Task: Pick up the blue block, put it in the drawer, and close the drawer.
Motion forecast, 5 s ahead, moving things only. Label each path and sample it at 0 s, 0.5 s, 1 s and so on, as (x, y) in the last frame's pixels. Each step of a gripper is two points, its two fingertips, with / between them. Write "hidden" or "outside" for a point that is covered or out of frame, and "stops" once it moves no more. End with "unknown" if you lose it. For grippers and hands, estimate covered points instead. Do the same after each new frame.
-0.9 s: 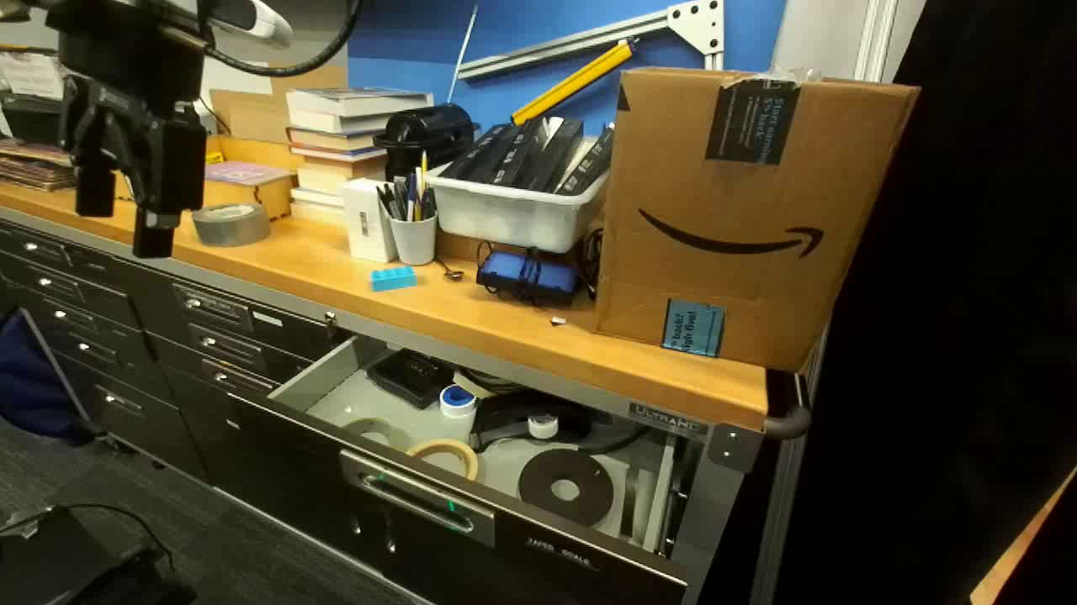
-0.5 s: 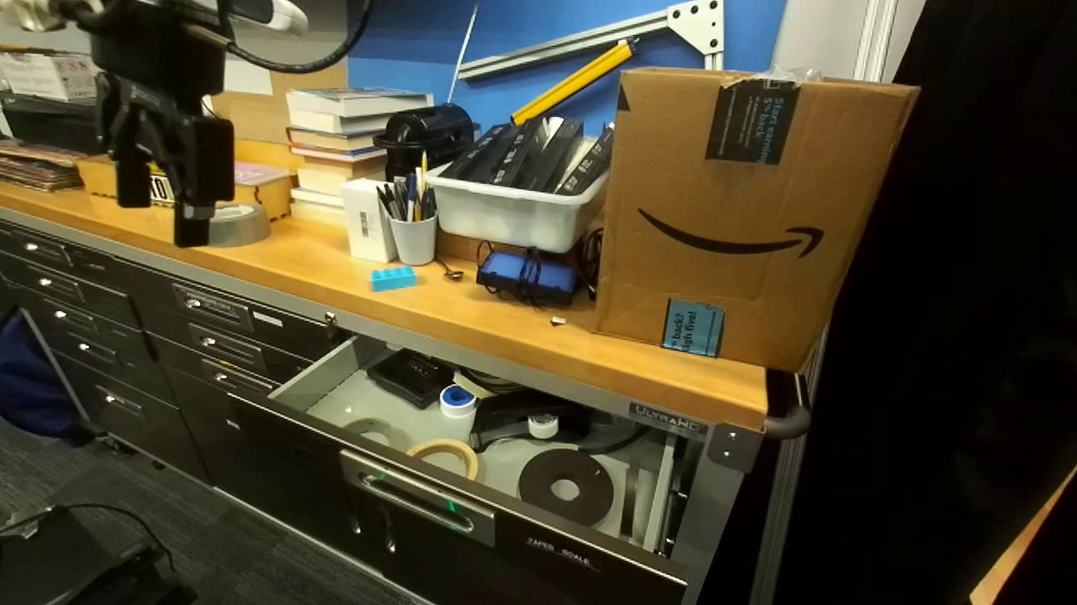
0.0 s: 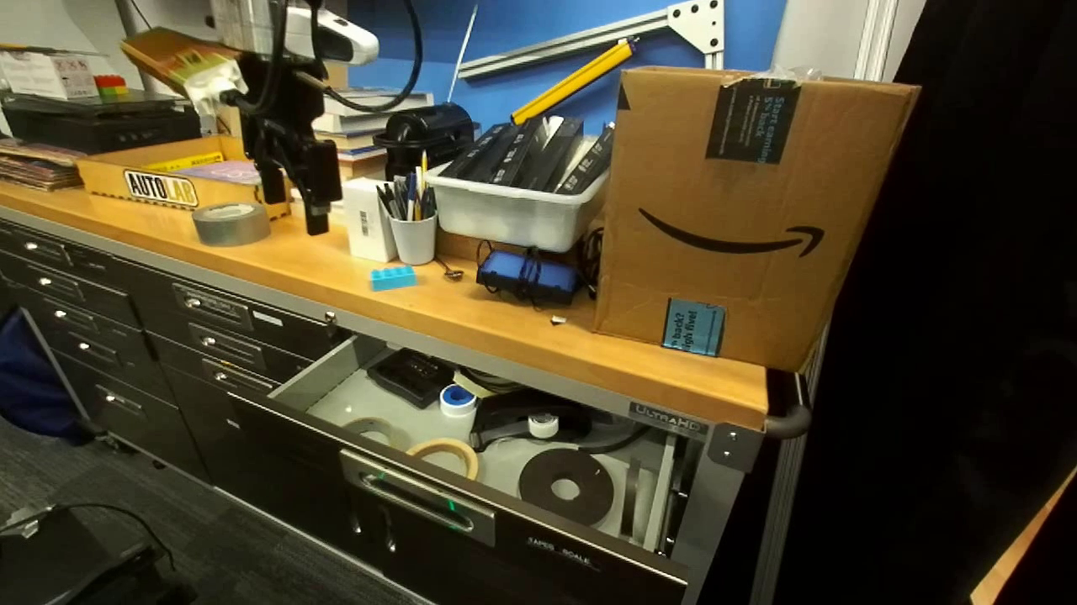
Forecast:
blue block: (392, 279) (392, 279) (393, 279) (392, 282) (389, 302) (392, 349) (395, 397) (404, 409) (414, 416) (426, 405) (438, 392)
black drawer with metal handle: (475, 467) (475, 467) (475, 467) (475, 467) (475, 467) (475, 467) (475, 467) (475, 467) (475, 467) (483, 454) (494, 438)
gripper: (319, 233)/(279, 205) (371, 271)/(342, 253) (385, 283)/(362, 264) (414, 288)/(405, 276) (406, 301)/(401, 292) (405, 365)/(404, 351) (420, 409)/(421, 392) (374, 454)/(386, 412) (257, 560)/(278, 492) outside/(304, 545) (346, 546)/(387, 497)

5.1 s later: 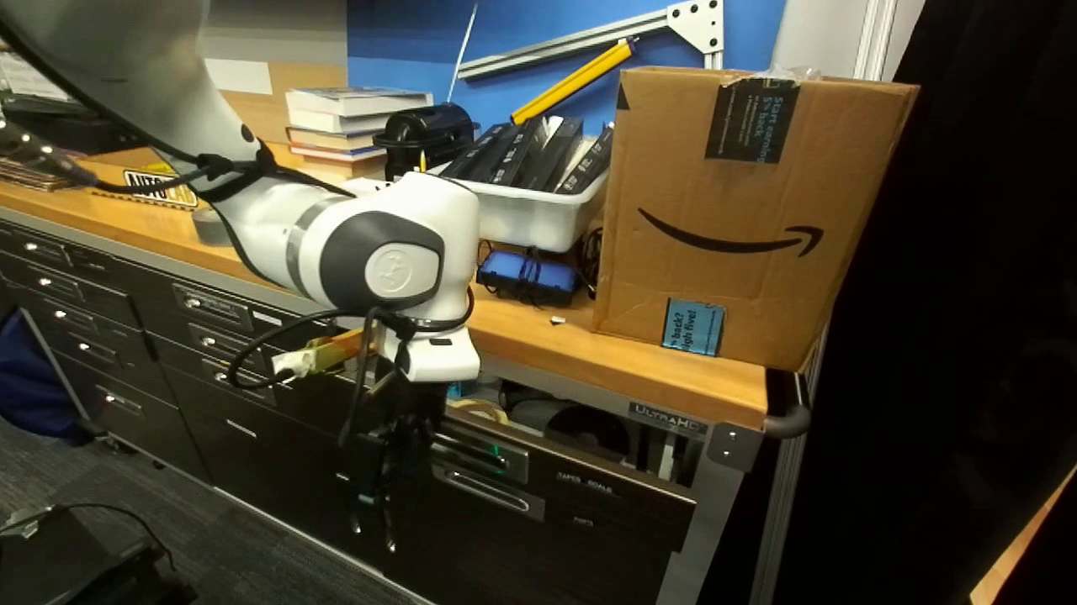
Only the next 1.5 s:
black drawer with metal handle: (496, 434) (507, 409) stops
gripper: (371, 521)/(412, 477) (418, 469)/(453, 436) (410, 425)/(435, 385) (362, 312)/(369, 272)

